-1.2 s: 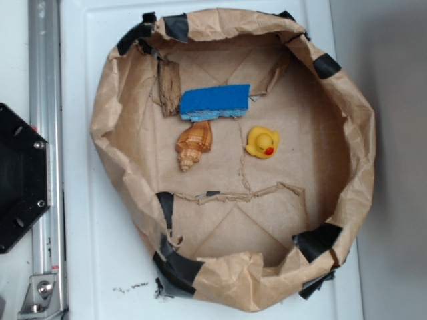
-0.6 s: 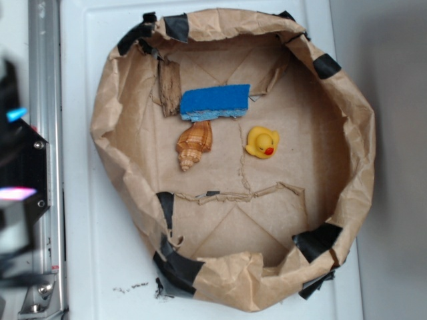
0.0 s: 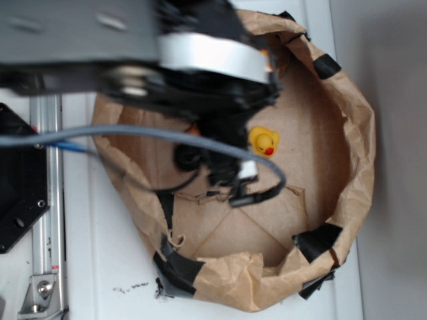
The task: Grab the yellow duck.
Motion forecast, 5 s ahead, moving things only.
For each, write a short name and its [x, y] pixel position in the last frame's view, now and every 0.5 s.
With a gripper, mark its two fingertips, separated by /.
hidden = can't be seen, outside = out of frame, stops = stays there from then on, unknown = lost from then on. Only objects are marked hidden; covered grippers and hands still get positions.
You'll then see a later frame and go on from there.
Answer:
yellow rubber duck: [263, 142] [263, 142] [263, 142] [263, 142] [263, 143] [252, 148] [233, 159] [219, 167] [211, 170] stops
blue sponge: hidden [215, 102] [215, 102] [215, 102] [215, 102] [217, 105] [217, 120] [207, 130] hidden hidden hidden
orange spiral seashell: [194, 145] [194, 145] [194, 145] [194, 145] [194, 145] [194, 145] [193, 145] [186, 153] [180, 157] stops
black robot gripper: [242, 179]/[240, 93] [251, 165]/[249, 88] [260, 161]/[256, 94] [268, 157]/[262, 100] [277, 152]/[271, 99] [277, 149]/[272, 104] [262, 159]/[258, 123] [252, 176]/[250, 117] [257, 193]/[252, 107] [242, 201]/[240, 121] [227, 209]/[228, 134]

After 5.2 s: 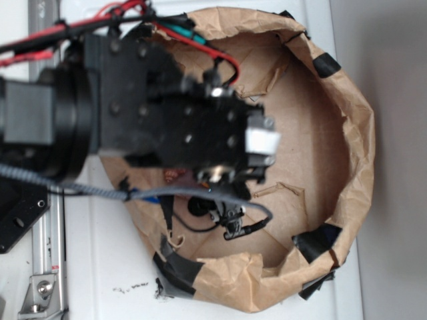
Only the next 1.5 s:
orange spiral seashell: [179, 159] [174, 159] [170, 159] [165, 159]
black robot gripper: [222, 212]/[223, 140] [236, 208]/[239, 146] [251, 204]/[254, 152] [265, 199]/[270, 159]

